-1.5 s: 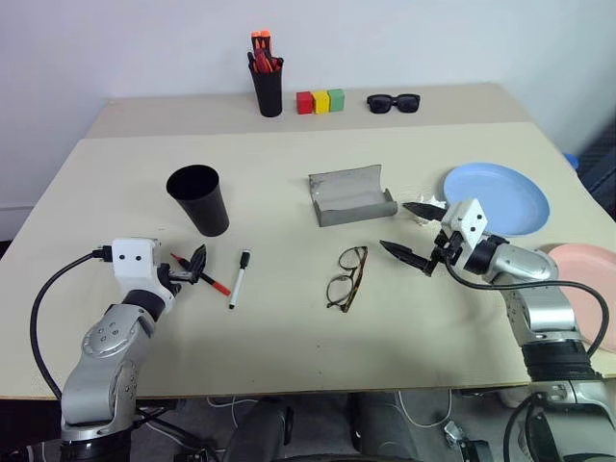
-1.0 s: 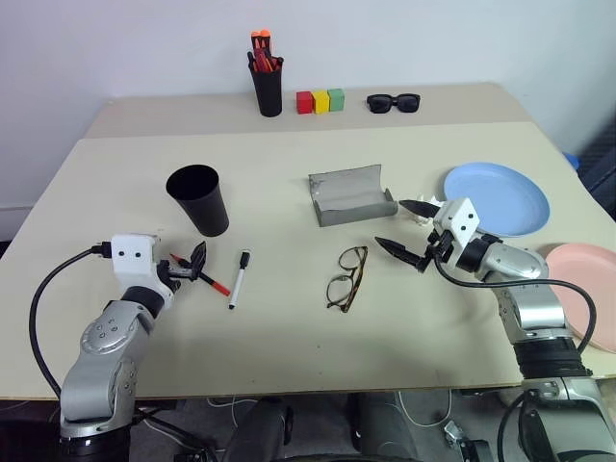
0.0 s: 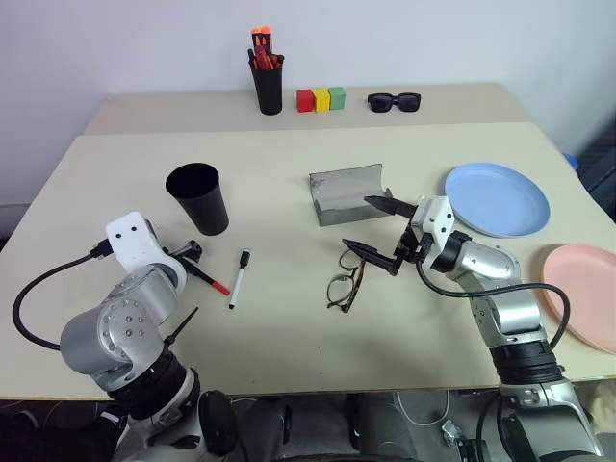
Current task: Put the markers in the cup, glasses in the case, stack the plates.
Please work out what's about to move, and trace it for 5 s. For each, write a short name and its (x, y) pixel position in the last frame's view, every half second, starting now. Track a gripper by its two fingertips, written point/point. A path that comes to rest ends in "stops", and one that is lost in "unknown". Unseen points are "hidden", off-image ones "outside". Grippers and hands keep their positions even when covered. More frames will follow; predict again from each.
red and black marker: (201, 274) (199, 276) (198, 277) (121, 228) (162, 114) (184, 152) (198, 178) (207, 194) (207, 194) (207, 194) hidden
white marker with black cap: (239, 279) (239, 279) (239, 279) (239, 279) (239, 279) (239, 279) (239, 279) (239, 279) (239, 279) (239, 275) (217, 135)
left gripper: (156, 244)/(195, 244) (165, 255)/(201, 255) (173, 266)/(207, 266) (109, 207)/(116, 207) (148, 84)/(157, 83) (172, 128)/(187, 127) (190, 160)/(232, 162) (200, 216)/(252, 217) (212, 259)/(259, 260) (238, 254)/(247, 253) (220, 98)/(229, 99)
right gripper: (342, 240)/(364, 198) (340, 250)/(360, 208) (339, 261)/(356, 218) (342, 258)/(359, 218) (342, 248)/(362, 210) (347, 246)/(368, 209) (355, 249)/(373, 210) (360, 251)/(377, 210) (358, 252)/(377, 212) (354, 249)/(377, 211) (355, 243)/(375, 205)

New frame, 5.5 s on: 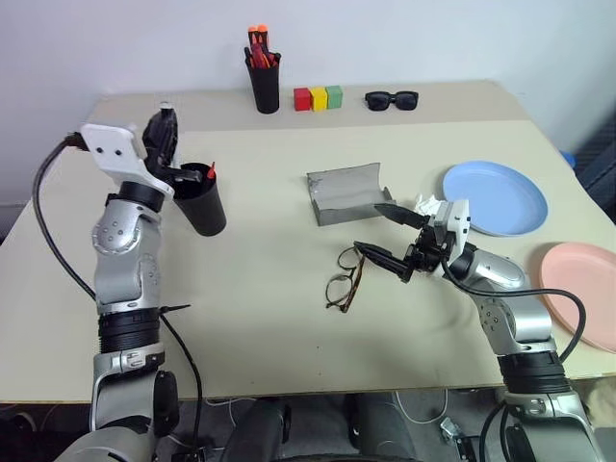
red and black marker: (207, 194) (207, 194) (207, 194) (198, 194) (196, 194) (196, 194) (196, 194) (196, 194) (196, 194) (189, 196) (189, 196)
white marker with black cap: (173, 146) (179, 202) hidden (176, 204) (176, 204) (176, 204) hidden hidden hidden hidden (167, 208)
grey glasses case: (351, 196) (351, 196) (351, 196) (343, 195) (342, 194) (342, 194) (342, 194) (342, 194) (354, 191) (303, 195) (306, 212)
pink plate: (599, 297) (599, 297) (599, 297) (593, 290) (592, 289) (592, 289) (592, 289) (592, 289) (592, 289) (584, 283) (584, 283)
crumpled white paper: (428, 210) (428, 210) (428, 210) hidden hidden hidden (420, 206) (420, 206) hidden hidden (414, 202)
left gripper: (163, 109)/(173, 110) (147, 121)/(202, 128) (203, 124)/(248, 138) (248, 174)/(284, 195) (239, 191)/(276, 211) (232, 190)/(271, 209) (231, 184)/(270, 202) (238, 185)/(277, 204) stops
right gripper: (353, 243)/(373, 205) (353, 243)/(374, 205) (356, 227)/(381, 192) (346, 218)/(361, 177) (337, 225)/(347, 190) (341, 209)/(343, 203) (336, 214)/(339, 186) (334, 222)/(340, 197) (339, 218)/(342, 212) (295, 220)/(297, 215) (291, 234)/(293, 229)

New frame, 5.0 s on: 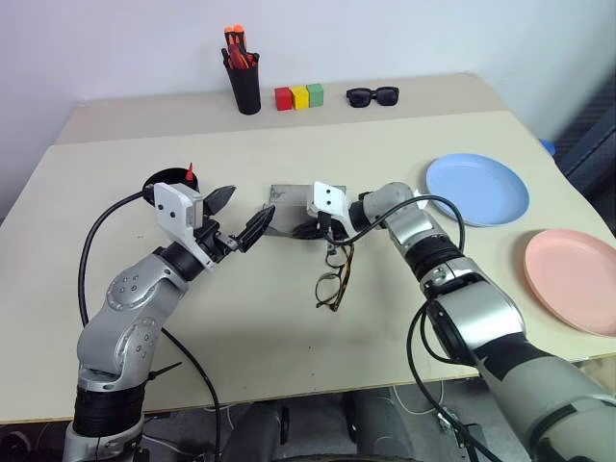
left gripper: (236, 187)/(275, 206) (239, 189)/(278, 209) (216, 233)/(245, 261) (217, 225)/(248, 252) (218, 218)/(250, 243) (218, 213)/(251, 237) (219, 211)/(253, 235) (220, 210)/(255, 233) stops
right gripper: (291, 234)/(293, 229) (291, 234)/(297, 198) (348, 245)/(340, 193) (341, 235)/(349, 200) (334, 225)/(358, 208) (329, 234)/(358, 224) (321, 247)/(347, 239) (312, 261)/(335, 254) (334, 261)/(341, 258) (340, 271)/(346, 267) (327, 267)/(344, 265)

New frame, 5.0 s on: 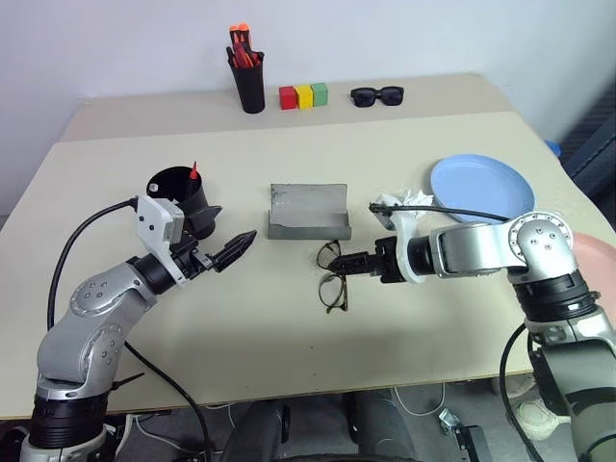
red and black marker: (193, 195) (193, 195) (193, 195) (193, 195) (189, 194) (189, 194) (189, 194) (189, 194) (186, 195) (180, 196) (174, 197)
white marker with black cap: (172, 206) (172, 206) (172, 206) (172, 206) (167, 205) (167, 205) (167, 205) (167, 205) (165, 206) (159, 207) (153, 209)
tortoiseshell eyeglasses: (333, 276) (332, 276) (331, 276) (347, 269) (325, 176) (314, 192) (317, 215) (314, 222) (312, 222) (307, 222) (304, 222)
pink plate: (589, 286) (589, 286) (589, 286) (589, 286) (585, 281) (585, 281) (585, 281) (585, 281) (582, 279) (575, 273) (571, 269)
crumpled white paper: (418, 203) (418, 203) (418, 203) (418, 203) (414, 202) (414, 202) (414, 202) (414, 202) (411, 201) (404, 200) hidden
right gripper: (327, 267)/(344, 265) (316, 271)/(333, 269) (331, 272)/(334, 268) (347, 265)/(350, 261) (328, 180)/(329, 175) (314, 194)/(315, 190) (317, 222)/(319, 211) (312, 229)/(316, 203) (316, 214)/(320, 183) (334, 196)/(334, 175) (335, 189)/(335, 180)

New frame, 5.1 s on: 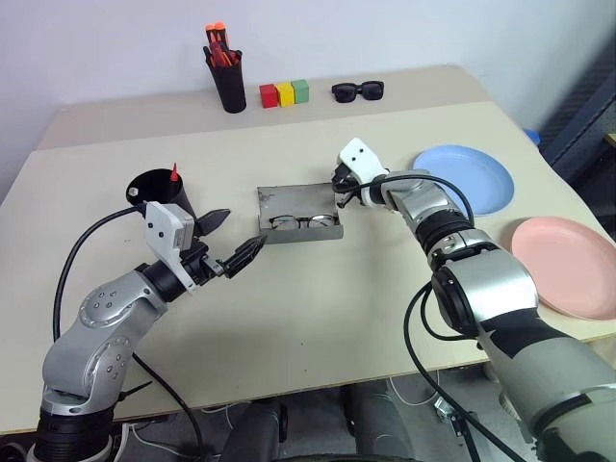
red and black marker: (173, 197) (173, 197) (173, 197) (173, 197) (173, 197) (173, 197) (174, 197) (179, 196) (187, 194) stops
white marker with black cap: (152, 210) (152, 210) (152, 210) (152, 210) (152, 210) (152, 210) (153, 210) (159, 208) (167, 205) (172, 204) (172, 204)
grey glasses case: (299, 214) (291, 219) (285, 223) (284, 224) (281, 227) (277, 231) (277, 241) (280, 242) (286, 241) stops
tortoiseshell eyeglasses: (303, 222) (296, 227) (290, 231) (289, 232) (286, 235) (282, 238) (281, 239) hidden hidden hidden hidden
pink plate: (571, 269) (568, 267) (568, 267) (568, 267) (568, 267) (568, 267) (569, 267) (574, 270) (580, 275) (582, 275) (581, 264)
crumpled white paper: hidden hidden hidden (395, 198) (395, 198) (395, 198) hidden (402, 199) (408, 200) stops
left gripper: (231, 210)/(267, 235) (230, 209)/(267, 234) (231, 208)/(268, 233) (231, 208)/(267, 233) (230, 208)/(267, 233) (230, 208)/(267, 233) (230, 208)/(267, 233) (229, 207)/(267, 231) (244, 207)/(272, 237) (260, 212)/(280, 247) (261, 213)/(281, 248)
right gripper: (333, 189)/(333, 183) (327, 198)/(329, 193) (324, 195)/(326, 191) (327, 180)/(328, 177) (318, 192)/(320, 188) (310, 203)/(312, 200) (309, 216)/(310, 212) (327, 186)/(328, 182) (408, 192)/(432, 177) (479, 225)/(522, 199) (506, 232)/(531, 212)

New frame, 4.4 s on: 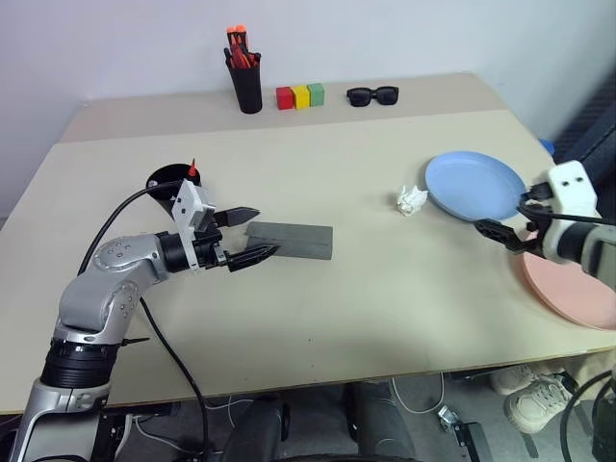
pink plate: (582, 277) (582, 266) (581, 256) (553, 195) (500, 188) (478, 185) stops
crumpled white paper: (411, 201) (410, 201) (409, 201) (409, 201) (413, 201) (413, 202) (410, 203) (438, 162) (444, 169) (444, 177) (447, 178)
left gripper: (260, 212)/(280, 246) (261, 213)/(281, 248) (261, 214)/(282, 250) (258, 213)/(280, 248) (247, 213)/(273, 247) (244, 210)/(272, 243) (244, 210)/(272, 243) (242, 208)/(270, 241) (232, 211)/(263, 241) (205, 216)/(237, 247) (172, 223)/(206, 256)
right gripper: (474, 223)/(520, 196) (501, 231)/(529, 210) (528, 238)/(538, 223) (500, 181)/(512, 170) (441, 163)/(469, 149) (407, 166)/(437, 150) (400, 200)/(414, 187) (428, 170)/(437, 155) (419, 161)/(449, 148) (379, 184)/(404, 159) (366, 254)/(378, 211)

